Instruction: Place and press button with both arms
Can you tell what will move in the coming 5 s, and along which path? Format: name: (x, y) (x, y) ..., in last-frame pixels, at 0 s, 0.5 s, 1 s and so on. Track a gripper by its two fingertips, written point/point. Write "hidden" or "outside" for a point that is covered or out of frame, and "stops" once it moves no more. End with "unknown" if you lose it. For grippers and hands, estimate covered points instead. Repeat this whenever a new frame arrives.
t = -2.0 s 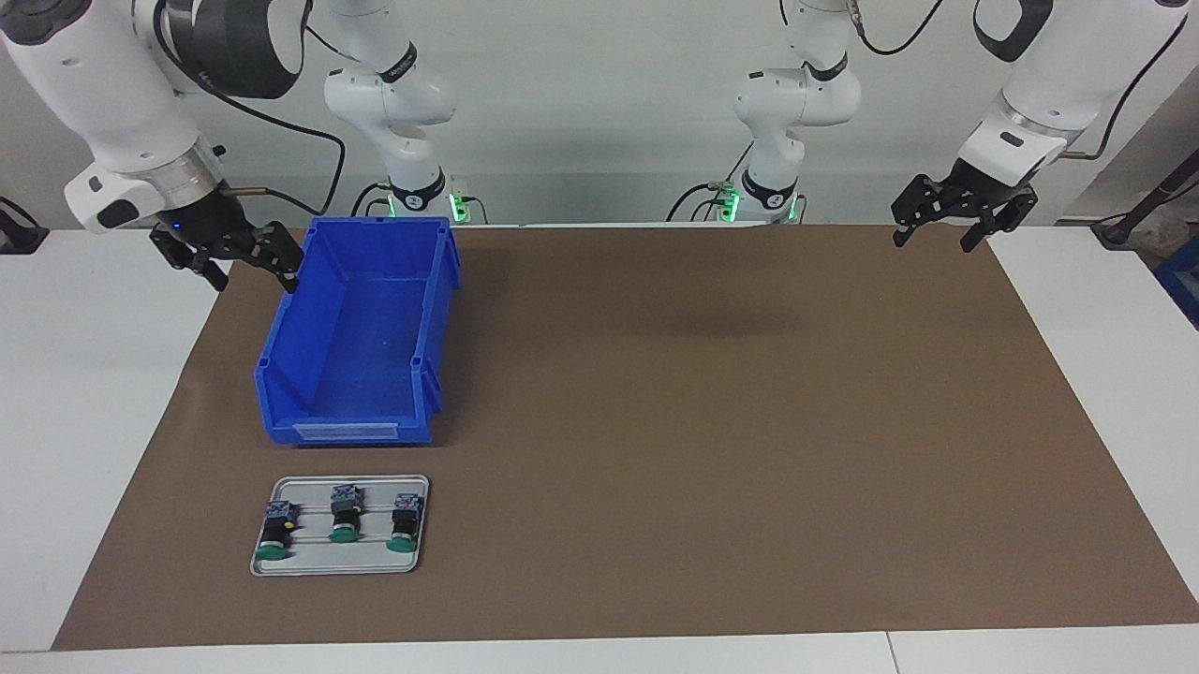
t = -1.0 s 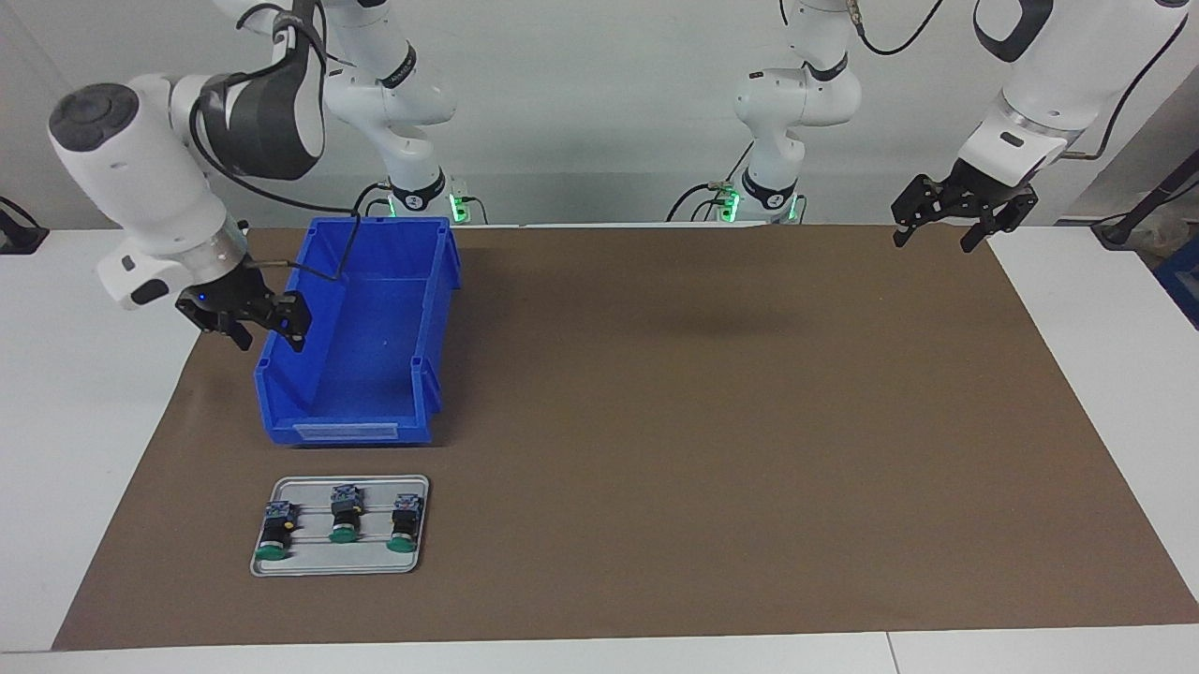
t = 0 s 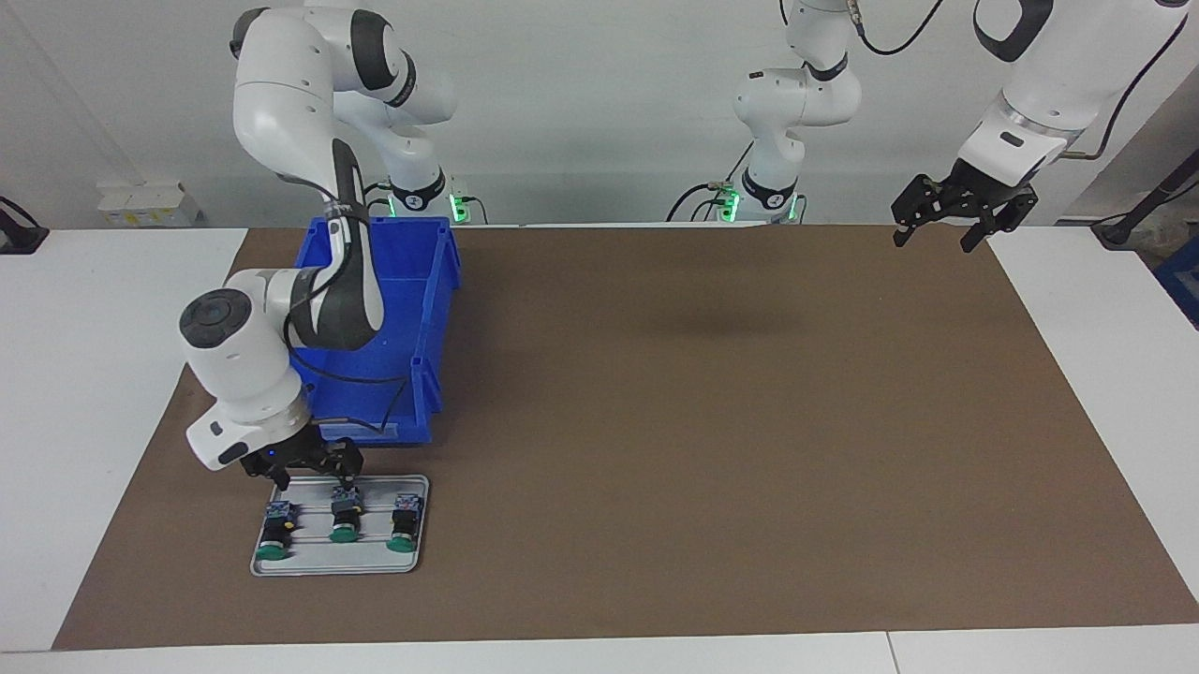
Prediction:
green-capped push button: (347, 513) (347, 513) (347, 513) (347, 513) (346, 513) (340, 507) (356, 476) (477, 439) (579, 399) (612, 403) (620, 411)
robot's right gripper: (287, 485)/(346, 485) (305, 511)/(362, 511) (317, 517)/(368, 517) (324, 518)/(362, 518) (335, 516)/(362, 516) (326, 512)/(353, 512) (325, 477)/(355, 478) (488, 427)/(513, 438) (582, 386)/(597, 406) (610, 395)/(615, 417) (623, 402)/(624, 424)

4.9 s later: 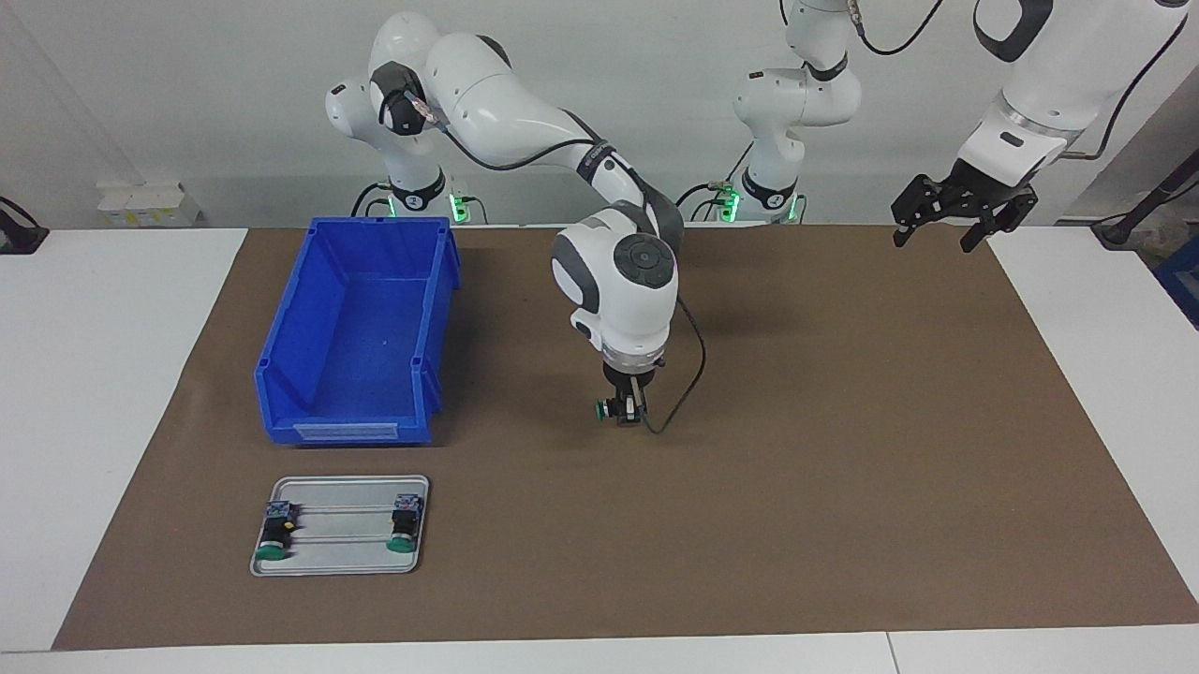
green-capped push button: (620, 410) (619, 414) (619, 418) (618, 419) (618, 419) (618, 419) (618, 419) (618, 419) (617, 421) (637, 415) (665, 407)
robot's left gripper: (903, 240)/(966, 245) (899, 242)/(963, 247) (897, 239)/(964, 255) (846, 254)/(909, 286) (745, 325)/(789, 367) (678, 354)/(714, 397) (620, 382)/(650, 423) (608, 400)/(636, 437) (594, 409)/(617, 446) (596, 408)/(616, 441) (607, 424)/(617, 438)
robot's right gripper: (621, 400)/(623, 423) (619, 408)/(620, 430) (612, 399)/(612, 435) (548, 376)/(554, 416) (435, 346)/(456, 384) (337, 342)/(372, 371) (266, 286)/(314, 302) (262, 269)/(311, 279) (266, 277)/(321, 286) (263, 276)/(324, 285) (206, 263)/(269, 270)

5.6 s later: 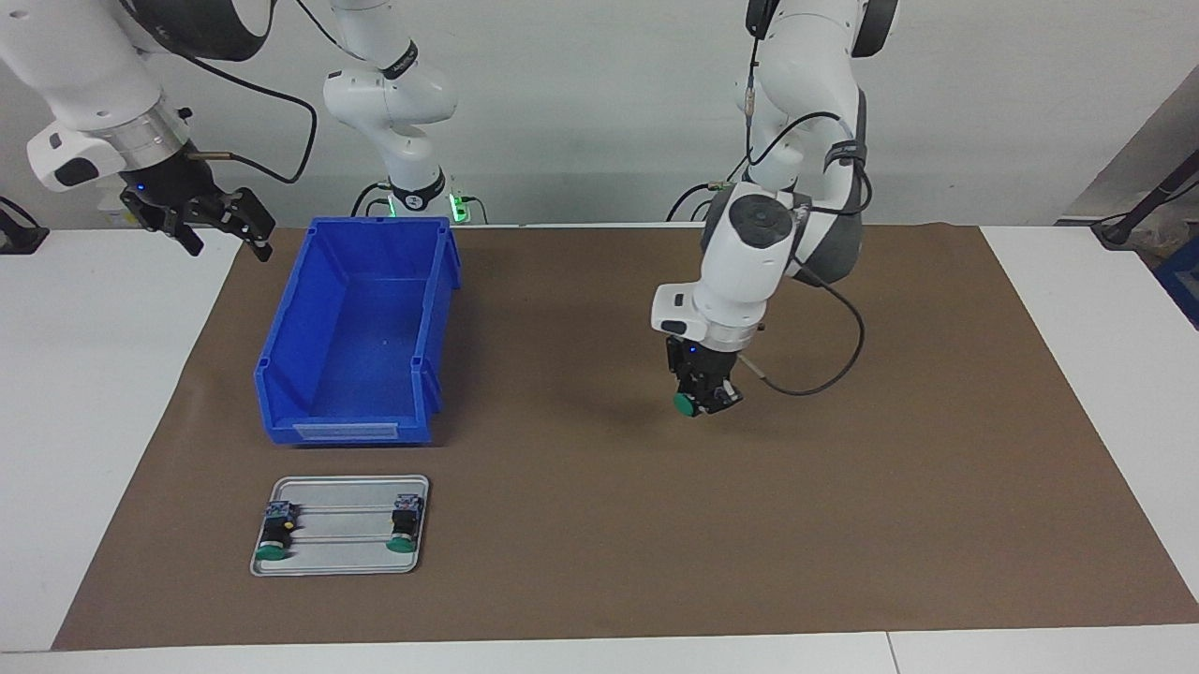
green-capped push button: (697, 397) (738, 391) (744, 391) (719, 385) (691, 374) (683, 365) (678, 358) (678, 356) (677, 348) stops
robot's left gripper: (682, 398)/(695, 413) (736, 380)/(748, 396) (726, 395)/(741, 410) (708, 389)/(722, 403) (678, 377)/(692, 389) (672, 367)/(687, 379) (668, 358)/(682, 369) (669, 358)/(682, 370) (664, 350)/(691, 374) (660, 342)/(696, 374) (647, 336)/(681, 368)

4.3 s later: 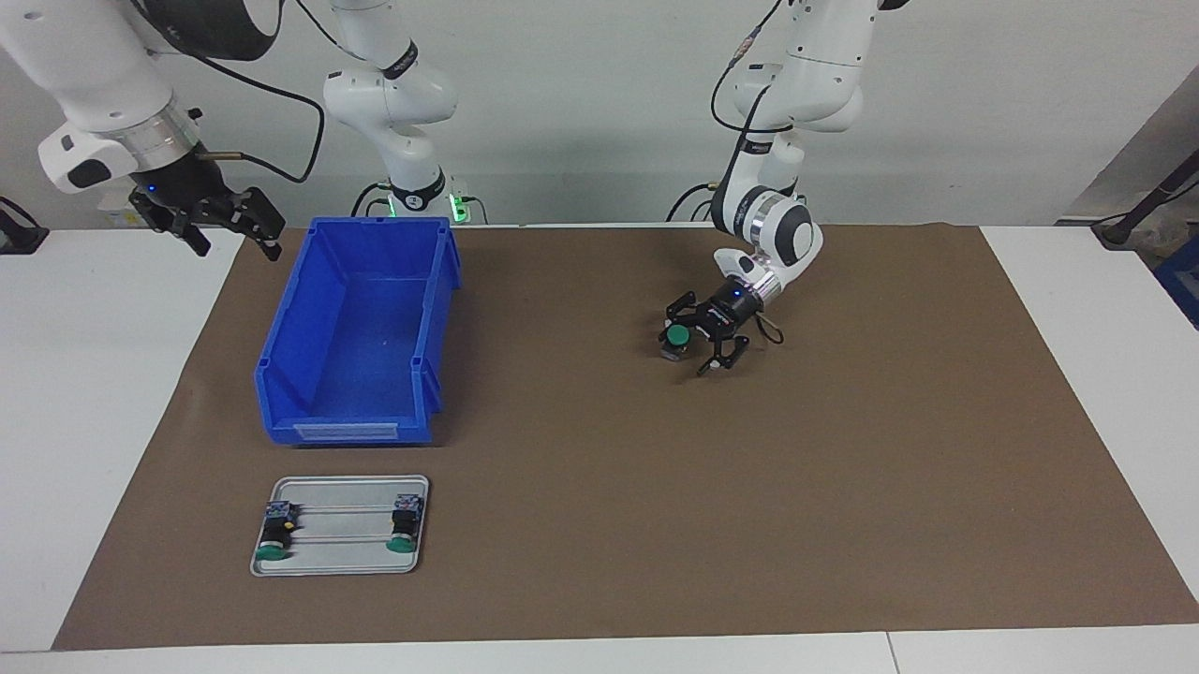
robot's left gripper: (662, 343)/(698, 375) (650, 338)/(684, 370) (651, 335)/(683, 368) (672, 339)/(704, 372) (690, 340)/(720, 374) (735, 344)/(766, 378) (801, 360)/(840, 394) (862, 366)/(902, 404) (846, 340)/(889, 377) (796, 328)/(832, 348) (735, 320)/(735, 320)

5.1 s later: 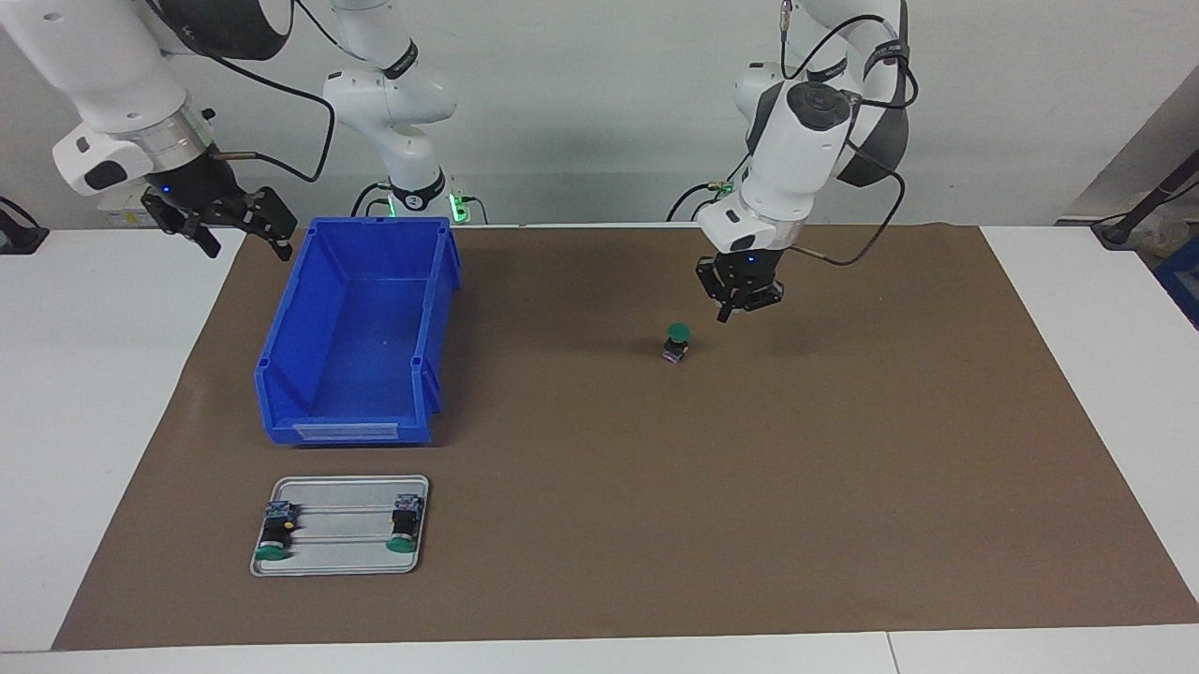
robot's left gripper: (723, 318)/(723, 318) (695, 313)/(695, 313) (683, 328)/(684, 328) (675, 335)/(675, 336) (678, 332)/(679, 333) (710, 309)/(750, 320) (809, 307)/(864, 310) (877, 294)/(938, 297) (915, 256)/(980, 260) (905, 251)/(969, 255) (901, 252)/(965, 257)
robot's right gripper: (218, 252)/(285, 255) (218, 252)/(285, 255) (218, 252)/(285, 255) (218, 252)/(285, 255) (218, 252)/(285, 255) (215, 252)/(282, 255) (296, 255)/(362, 254) (466, 262)/(525, 268) (618, 310)/(671, 317) (663, 341)/(711, 344) (656, 361)/(701, 365)

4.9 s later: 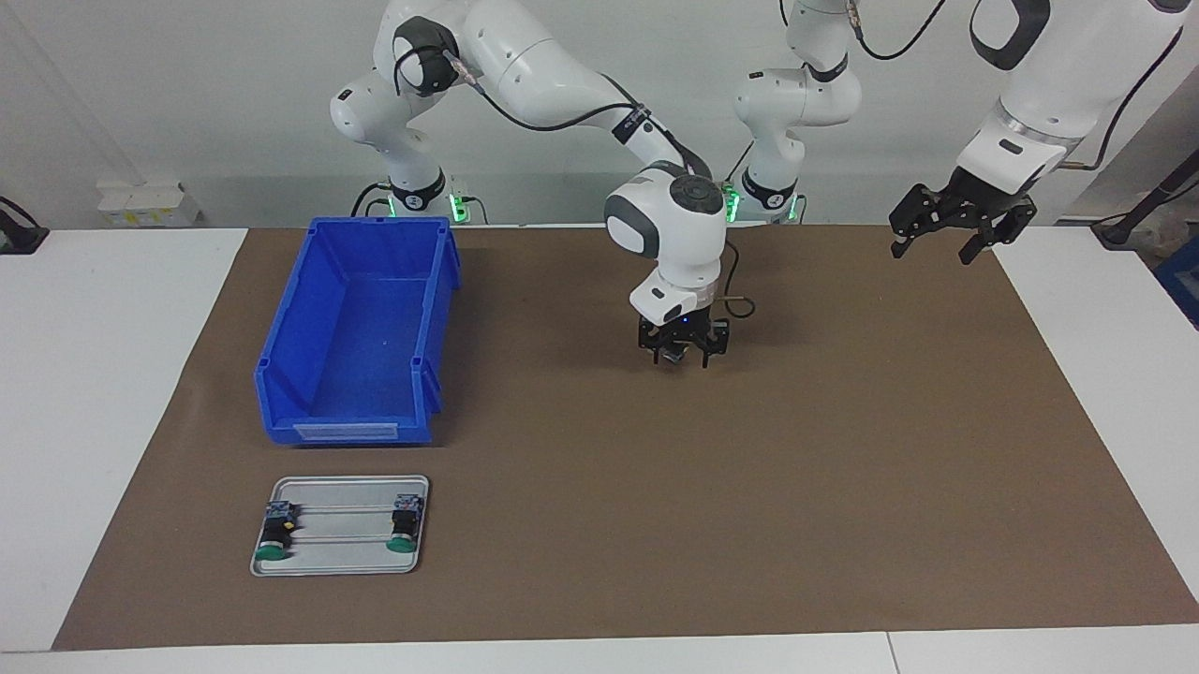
green-capped push button: (676, 343) (676, 343) (676, 343) (676, 343) (676, 343) (674, 345) (665, 349) (605, 354) (466, 337) (387, 330) (366, 345)
robot's right gripper: (658, 361)/(703, 365) (655, 355)/(697, 362) (657, 348)/(693, 359) (657, 346)/(688, 359) (660, 345)/(688, 358) (663, 347)/(685, 357) (657, 353)/(676, 363) (594, 357)/(615, 367) (451, 340)/(477, 346) (369, 335)/(395, 340) (357, 354)/(381, 357)

